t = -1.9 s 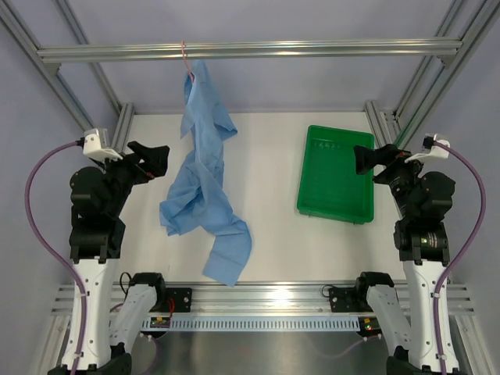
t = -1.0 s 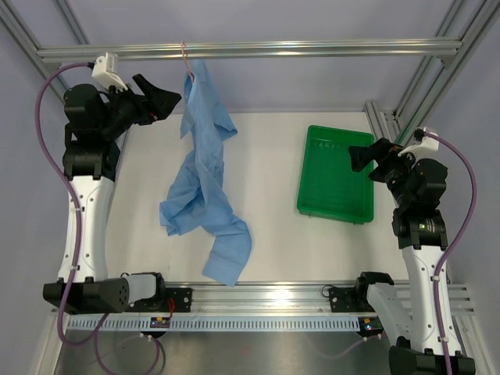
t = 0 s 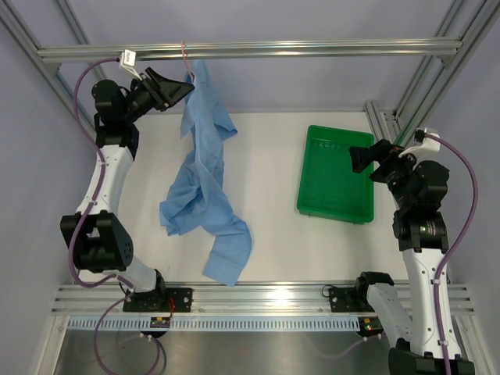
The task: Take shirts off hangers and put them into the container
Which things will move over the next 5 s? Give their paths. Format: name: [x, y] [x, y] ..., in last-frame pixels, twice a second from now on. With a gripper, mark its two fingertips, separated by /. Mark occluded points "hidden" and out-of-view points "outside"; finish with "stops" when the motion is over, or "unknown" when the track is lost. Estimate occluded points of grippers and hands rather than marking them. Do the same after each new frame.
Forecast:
light blue shirt: [205, 184] [207, 184] [206, 184] [206, 182] [204, 181] [204, 184] [203, 186] [206, 180] [211, 172] [214, 171] [216, 170]
pink wire hanger: [198, 95] [201, 95] [201, 95] [201, 95] [199, 95] [200, 100] [198, 102] [198, 95] [200, 87] stops
robot's left gripper: [187, 88]/[193, 85] [190, 105]/[202, 104] [193, 107]/[206, 105] [200, 105]/[201, 105] [195, 104]/[196, 104] [196, 106]/[197, 106] [200, 98]/[201, 98] [195, 80]/[196, 80] [201, 71]/[203, 71] [220, 77]/[222, 77] [235, 92]/[237, 93]
robot's right gripper: [352, 148]/[377, 154] [351, 149]/[376, 154] [351, 149]/[376, 153] [350, 148]/[374, 152] [346, 149]/[370, 152] [321, 152]/[346, 148] [325, 153]/[351, 149] [321, 154]/[346, 151] [319, 155]/[344, 152] [311, 156]/[336, 151] [292, 149]/[318, 136]

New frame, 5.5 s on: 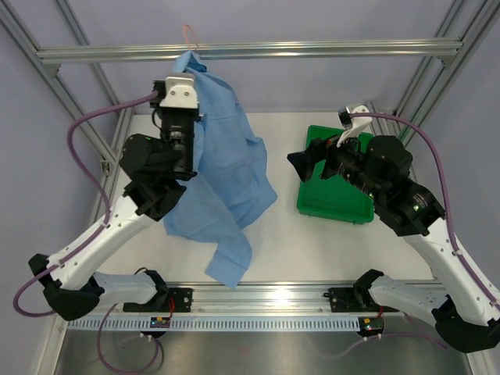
light blue shirt: [220, 169] [217, 181] [215, 194] [216, 203] [219, 206] [221, 206] [221, 203] [224, 204] [234, 220] [246, 218] [256, 213]
pink wire hanger: [205, 84] [207, 101] [210, 117] [215, 126] [223, 129] [224, 132] [217, 140] [212, 138] [231, 177] [244, 180] [258, 170]
robot's left gripper: [182, 70]/[184, 70] [177, 74]/[178, 75] [192, 97]/[194, 98] [221, 105]/[223, 106] [236, 107]/[238, 107] [235, 106]/[237, 106] [235, 106]/[236, 106] [212, 100]/[237, 108] [145, 80]/[175, 82] [200, 119]/[221, 119] [160, 131]/[182, 124]
robot's right gripper: [289, 155]/[316, 143] [289, 158]/[316, 146] [269, 151]/[295, 135] [232, 151]/[259, 133] [223, 170]/[251, 148] [232, 175]/[257, 157] [240, 161]/[240, 161] [237, 158]/[237, 158] [249, 163]/[249, 163] [261, 159]/[261, 159] [286, 135]/[286, 135]

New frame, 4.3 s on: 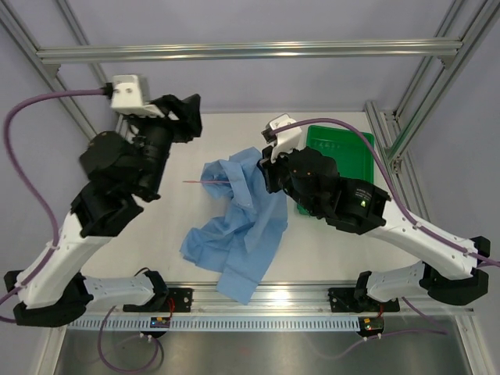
light blue shirt: [242, 220] [253, 214] [262, 209] [262, 210] [262, 210] [262, 210] [262, 210] [262, 210] [261, 210] [261, 210] [264, 216]
pink wire hanger: [240, 183] [254, 173] [266, 164] [267, 165] [267, 165] [267, 165] [267, 165] [266, 165] [265, 164] [263, 164] [255, 165]
robot's left gripper: [174, 96]/[199, 95] [177, 132]/[197, 129] [185, 138]/[201, 128] [206, 145]/[208, 133] [211, 140]/[210, 130] [211, 152]/[212, 142] [219, 152]/[220, 142] [221, 147]/[221, 139] [225, 140]/[225, 135] [227, 138]/[227, 137] [224, 118]/[224, 118]
robot's right gripper: [258, 161]/[258, 161] [276, 141]/[276, 141] [289, 133]/[289, 133] [293, 134]/[293, 134] [292, 135]/[292, 135] [291, 135]/[291, 135] [291, 135]/[291, 135] [290, 135]/[290, 135] [288, 136]/[288, 136] [288, 137]/[288, 137] [285, 154]/[293, 150]

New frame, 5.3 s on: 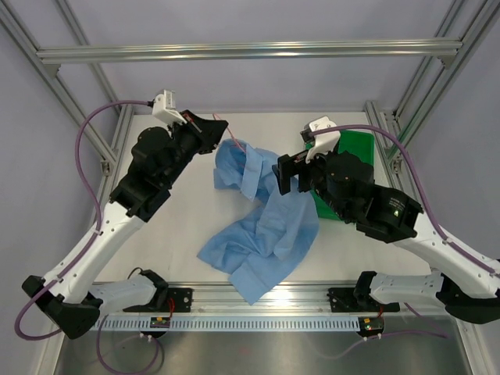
light blue shirt: [265, 220] [259, 216] [252, 211] [251, 211] [250, 210] [250, 208] [253, 206] [250, 203] [268, 219] [267, 231] [264, 232]
pink wire hanger: [251, 165] [247, 156] [243, 151] [244, 150] [243, 149] [237, 144] [227, 139] [219, 134] [254, 145] [285, 177] [290, 179]
robot's left gripper: [225, 122]/[225, 122] [239, 111]/[239, 111] [237, 102]/[237, 102] [241, 102]/[241, 102] [239, 99]/[239, 99] [226, 95]/[227, 95] [211, 84]/[211, 84] [200, 76]/[200, 76] [176, 67]/[176, 67] [173, 72]/[173, 72] [226, 127]/[237, 128]
robot's right gripper: [274, 165]/[305, 151] [264, 175]/[287, 159] [270, 178]/[288, 165] [279, 189]/[291, 181] [288, 185]/[288, 185] [289, 178]/[289, 178] [311, 184]/[311, 184] [314, 190]/[314, 190] [334, 196]/[334, 196] [293, 197]/[293, 197] [287, 199]/[287, 199]

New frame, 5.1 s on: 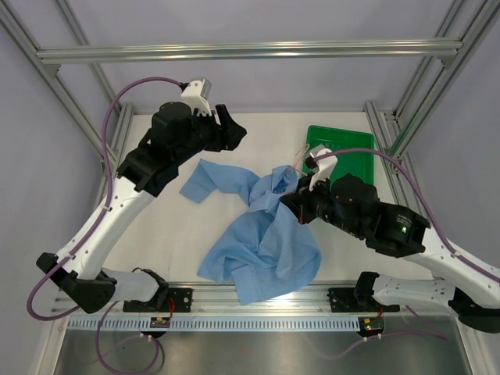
light blue shirt: [262, 233] [256, 230] [253, 228] [253, 228] [253, 228] [250, 229] stops
pink wire hanger: [291, 180] [280, 173] [267, 164] [263, 163] [254, 161] [238, 162] [235, 162] [236, 162] [234, 163] [232, 166] [248, 154]
robot's left gripper: [228, 130]/[245, 130] [211, 147]/[230, 148] [225, 166]/[246, 171] [232, 159]/[254, 167] [247, 160]/[247, 160] [228, 167]/[228, 167] [231, 173]/[232, 173] [233, 175]/[233, 175] [232, 175]/[232, 175] [232, 177]/[232, 177] [233, 180]/[234, 180]
robot's right gripper: [282, 197]/[282, 197] [264, 172]/[264, 172] [259, 157]/[259, 157] [256, 160]/[256, 160] [252, 164]/[254, 163] [254, 164]/[277, 149] [226, 142]/[249, 132] [234, 140]/[252, 134] [233, 144]/[249, 139] [242, 140]/[242, 140] [267, 140]/[267, 140]

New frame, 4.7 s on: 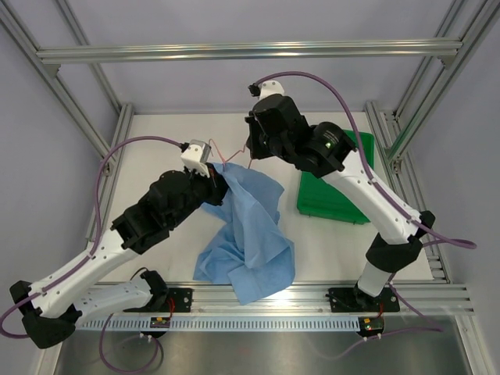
pink wire hanger: [234, 166] [260, 144] [278, 120] [253, 95] [223, 86] [193, 77] [182, 84] [178, 95] [172, 101] [165, 104] [162, 103]
robot's left gripper: [231, 178]/[231, 178] [237, 183]/[239, 183] [230, 185]/[230, 185] [222, 194]/[222, 194] [216, 197]/[216, 197] [210, 198]/[210, 198] [207, 199]/[208, 199] [204, 200]/[204, 200] [204, 201]/[204, 201] [220, 199]/[221, 199] [232, 188]/[233, 188]
robot's right gripper: [250, 143]/[250, 143] [307, 130]/[307, 130] [342, 109]/[342, 109] [286, 84]/[286, 84] [225, 73]/[225, 73] [215, 72]/[215, 72] [204, 113]/[204, 113] [201, 127]/[201, 127] [190, 145]/[218, 134] [271, 130]/[308, 123] [304, 199]/[332, 189]

